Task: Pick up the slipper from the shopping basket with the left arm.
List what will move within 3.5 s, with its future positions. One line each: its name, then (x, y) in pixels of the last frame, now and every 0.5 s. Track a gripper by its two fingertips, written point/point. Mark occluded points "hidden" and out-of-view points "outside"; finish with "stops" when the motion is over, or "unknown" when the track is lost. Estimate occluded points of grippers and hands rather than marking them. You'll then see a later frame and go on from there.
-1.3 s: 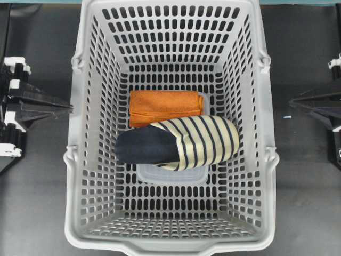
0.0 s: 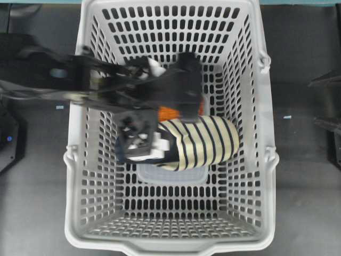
left gripper: (155, 75)/(155, 150) (166, 89)/(166, 160) (177, 104)/(177, 170) (179, 117)/(176, 160) (180, 114)/(176, 157) (179, 115)/(175, 158) stops

